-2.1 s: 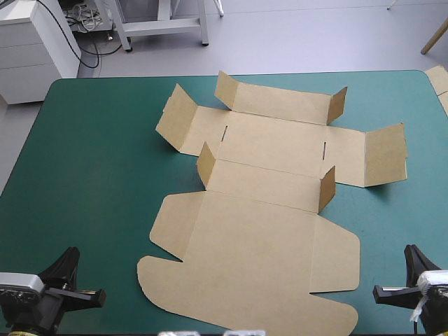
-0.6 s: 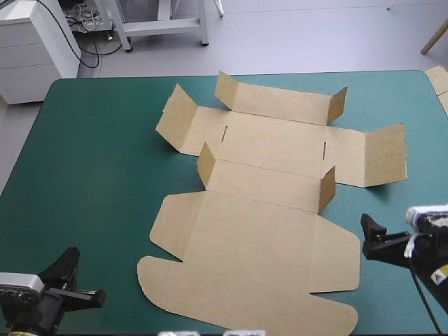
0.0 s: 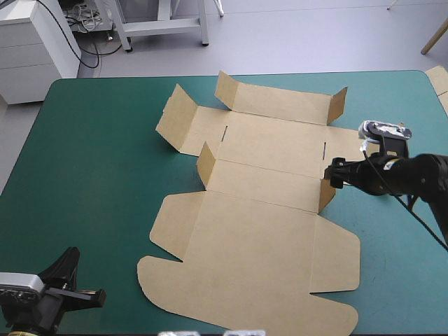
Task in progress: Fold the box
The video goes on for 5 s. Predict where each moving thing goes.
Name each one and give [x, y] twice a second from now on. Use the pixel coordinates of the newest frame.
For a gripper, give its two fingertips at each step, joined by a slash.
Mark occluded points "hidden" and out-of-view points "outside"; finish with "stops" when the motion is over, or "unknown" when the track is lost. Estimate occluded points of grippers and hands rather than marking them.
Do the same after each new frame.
brown cardboard box: [263, 203] [263, 203] [263, 203] [263, 203] [254, 210] [225, 224] [225, 222] [226, 216] [224, 213] stops
right gripper: [336, 160]/[374, 162] [317, 183]/[356, 192] [317, 189]/[344, 195] [324, 192]/[329, 194] [310, 181]/[315, 180] [262, 178]/[266, 175] [232, 165]/[232, 161] [225, 164]/[225, 153] [223, 164]/[227, 146] [228, 144]/[247, 133] [264, 121]/[291, 112]

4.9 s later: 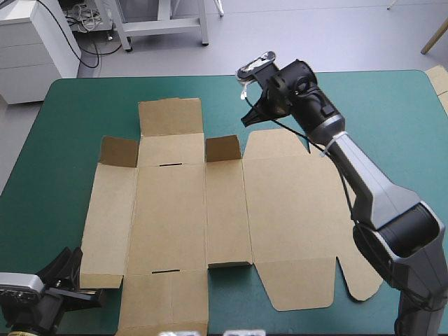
brown cardboard box: [224, 213] [224, 213] [224, 213] [224, 213] [224, 213] [224, 213] [225, 212] [231, 210] [234, 209] stops
left gripper: [67, 248]/[78, 249] [47, 244]/[91, 244] [40, 189]/[86, 190] [31, 178]/[71, 182] [37, 190]/[72, 191] [59, 208]/[80, 219] [86, 239]/[102, 239] [97, 244]/[107, 242] [106, 241]/[112, 239] [115, 238]/[118, 236] [108, 219]/[119, 214]
right gripper: [256, 117]/[281, 108] [290, 133]/[321, 123] [332, 181]/[368, 171] [364, 211]/[405, 202] [372, 220]/[413, 211] [369, 222]/[411, 212] stops

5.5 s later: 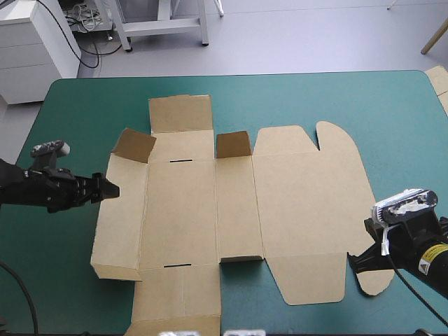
brown cardboard box: [236, 208] [236, 208] [236, 208] [236, 208] [236, 208] [236, 208] [239, 208] [243, 209] [225, 216] [235, 222] [243, 227]
left gripper: [101, 199]/[119, 191] [89, 197]/[106, 190] [83, 201]/[99, 195] [105, 226]/[124, 221] [115, 230]/[139, 217] [120, 226]/[142, 213] [129, 223]/[133, 220] [144, 185]/[147, 182] [160, 139]/[162, 142] [185, 135]/[187, 138] [205, 135]/[206, 139]

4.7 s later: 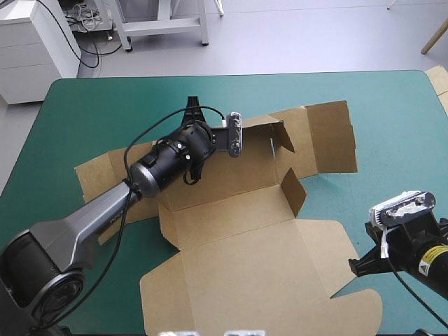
brown cardboard box: [239, 224] [246, 228] [249, 232] [252, 234] [253, 234] [252, 235] [250, 235] [247, 236] stops
left gripper: [195, 133]/[197, 136] [209, 138]/[210, 142] [217, 150]/[217, 153] [222, 156]/[222, 159] [223, 155]/[223, 158] [223, 154]/[223, 158] [224, 154]/[224, 157] stops
right gripper: [367, 224]/[409, 214] [365, 225]/[406, 216] [361, 227]/[399, 219] [346, 223]/[384, 218] [336, 179]/[373, 177] [333, 126]/[368, 126] [336, 145]/[367, 146] [338, 164]/[366, 166] [319, 178]/[347, 175] [301, 192]/[328, 183] [291, 198]/[315, 187]

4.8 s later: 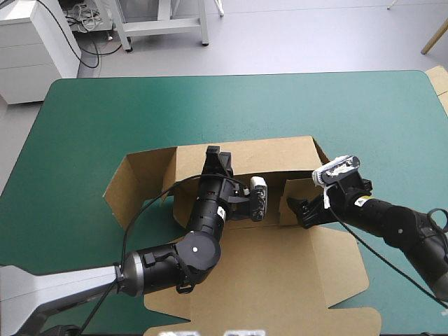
brown cardboard box: [246, 235] [241, 235] [236, 234] [238, 225] [243, 214] [247, 204] [247, 204] [247, 204] [247, 204] [246, 208] [248, 225]
left gripper: [225, 153]/[225, 156] [224, 148]/[223, 162] [223, 144]/[220, 167] [225, 147]/[223, 172] [229, 152]/[226, 177] [227, 152]/[227, 179] [198, 129]/[212, 167] [149, 128]/[158, 157] [94, 133]/[90, 147] [85, 138]/[83, 155] [82, 138]/[82, 158]
right gripper: [289, 200]/[316, 188] [294, 194]/[313, 186] [298, 188]/[309, 184] [301, 171]/[309, 169] [303, 152]/[309, 150] [305, 135]/[310, 134] [305, 135]/[310, 134] [305, 135]/[310, 134] [305, 135]/[310, 134] [306, 127]/[311, 127] [308, 149]/[313, 149]

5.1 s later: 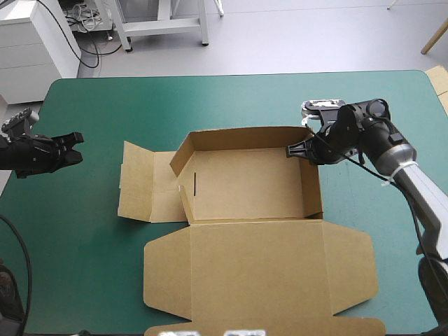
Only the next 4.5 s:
brown cardboard box: [249, 232] [254, 236] [254, 237] [254, 237] [254, 237] [254, 237] [254, 237] [254, 237] [250, 228] [244, 206]
left gripper: [82, 137]/[82, 158] [82, 135]/[82, 158] [81, 135]/[81, 157] [81, 134]/[81, 157] [81, 134]/[81, 157] [80, 135]/[79, 158] [80, 136]/[78, 160] [79, 139]/[76, 162] [78, 142]/[72, 162] [75, 145]/[63, 163]
right gripper: [309, 160]/[314, 160] [302, 168]/[307, 168] [307, 167]/[322, 167] [312, 165]/[337, 165] [318, 162]/[352, 162] [304, 173]/[342, 171] [289, 184]/[330, 180] [298, 186]/[310, 185] [300, 164]/[305, 163] [317, 139]/[322, 138]

